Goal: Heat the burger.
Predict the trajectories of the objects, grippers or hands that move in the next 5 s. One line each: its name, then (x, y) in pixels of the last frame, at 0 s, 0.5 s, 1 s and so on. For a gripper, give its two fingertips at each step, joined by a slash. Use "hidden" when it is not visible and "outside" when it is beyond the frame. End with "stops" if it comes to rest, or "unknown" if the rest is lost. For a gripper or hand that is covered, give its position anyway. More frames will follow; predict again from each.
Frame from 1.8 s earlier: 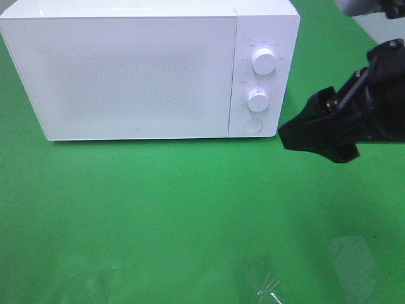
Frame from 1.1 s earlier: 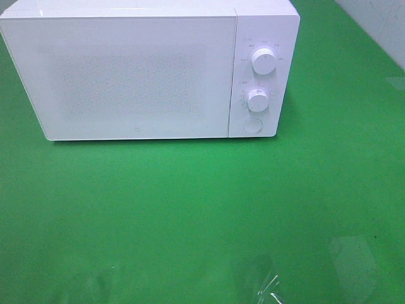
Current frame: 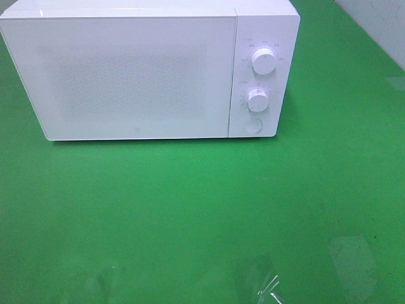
black robot gripper: outside outside outside outside outside outside outside (298, 125)/(303, 123) (261, 123)/(265, 123) (271, 122)/(273, 126) (269, 135)/(270, 140)

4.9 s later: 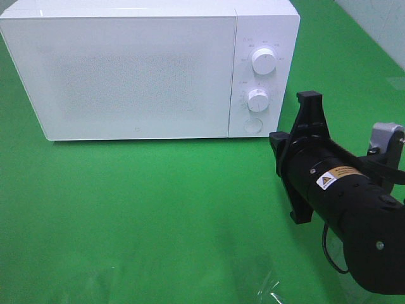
white microwave door: (129, 78) (129, 78) (129, 78) (129, 78) (129, 78) (129, 78) (129, 79) (116, 91) (86, 118) (55, 144) (49, 149)
black robot gripper: (273, 135)/(273, 141) (255, 134)/(256, 139) (252, 127)/(253, 133) (251, 124)/(251, 129) (251, 122)/(252, 127) (254, 122)/(254, 127) (251, 122)/(251, 127) (250, 121)/(250, 126) (250, 120)/(250, 125) (250, 119)/(250, 124) (252, 124)/(254, 128)

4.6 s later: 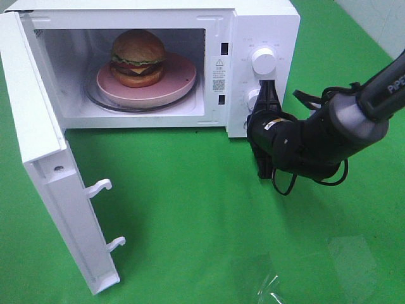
black robot gripper: (250, 118)/(250, 123) (253, 125)/(255, 129) (256, 132)/(260, 134) (259, 148)/(263, 151) (263, 167)/(265, 172) (262, 143)/(273, 167) (238, 118)/(255, 165) (205, 104)/(222, 155) (180, 86)/(195, 131) (162, 84)/(172, 123) (153, 88)/(161, 118)

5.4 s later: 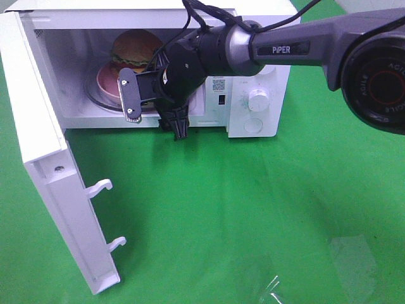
pink plate: (147, 79) (151, 79) (153, 82) (152, 86) (150, 94) (148, 97) (163, 115) (189, 125) (228, 131) (290, 138) (347, 137)
burger: (139, 58) (144, 59) (146, 61) (145, 65) (142, 71) (140, 71) (151, 89) (175, 97) (215, 98) (281, 101) (343, 101)
black robot gripper: (154, 93)/(161, 114) (157, 97)/(160, 108) (158, 101)/(160, 108) (160, 105)/(162, 112) (165, 113)/(167, 120) (171, 116)/(173, 123) (194, 134)/(195, 141) (227, 143)/(229, 151) (274, 148)/(276, 157) (345, 155)/(347, 163) (384, 156)/(387, 165)

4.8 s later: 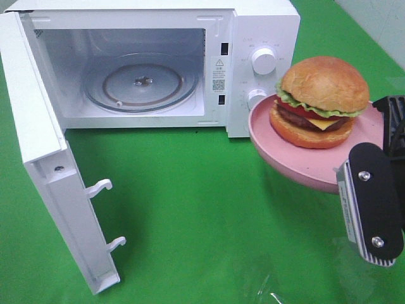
pink plate: (325, 141) (379, 131) (401, 130) hidden hidden hidden hidden hidden (404, 231) (403, 228) (403, 225)
burger: (320, 103) (377, 99) hidden hidden hidden hidden hidden hidden hidden hidden hidden
black robot gripper: (384, 156)/(387, 165) outside outside outside outside outside (387, 212)/(390, 222) (382, 215)/(384, 227) (376, 218)/(378, 233) (363, 202)/(373, 218) (348, 180)/(369, 197)

